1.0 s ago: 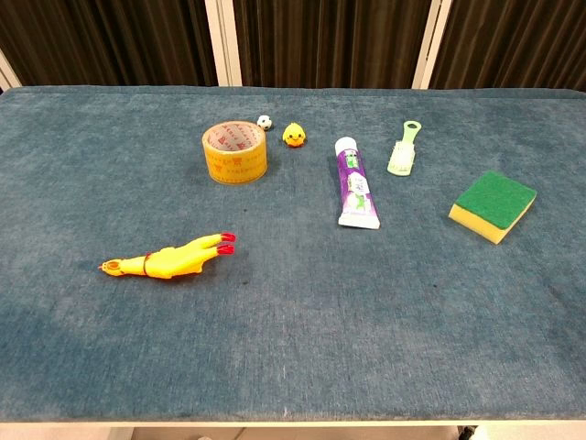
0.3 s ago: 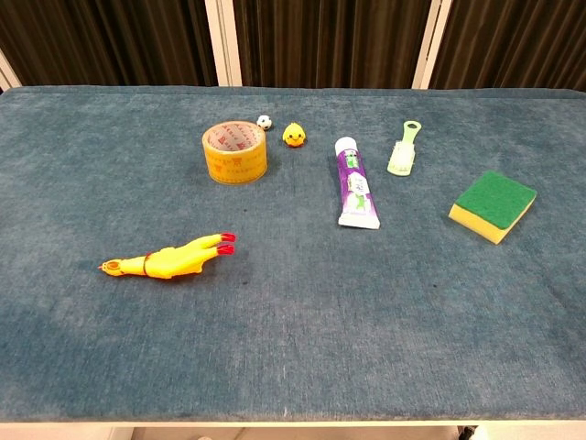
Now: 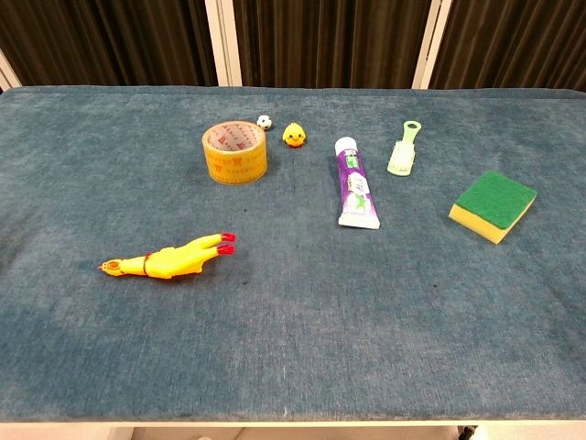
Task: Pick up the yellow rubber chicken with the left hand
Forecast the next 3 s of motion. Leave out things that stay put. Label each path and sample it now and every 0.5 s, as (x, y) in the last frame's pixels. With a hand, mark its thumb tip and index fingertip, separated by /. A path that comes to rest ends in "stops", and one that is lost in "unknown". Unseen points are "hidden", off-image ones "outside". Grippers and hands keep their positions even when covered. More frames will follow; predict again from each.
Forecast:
yellow rubber chicken: (171, 260) (171, 260) (171, 260) (171, 260) (175, 260) (167, 259) (152, 224)
left robot hand: outside (39, 277)/(75, 192) (103, 286)/(145, 202) (138, 287)/(179, 210) (168, 286)/(202, 229) (175, 271)/(190, 251) (160, 235)/(176, 214)

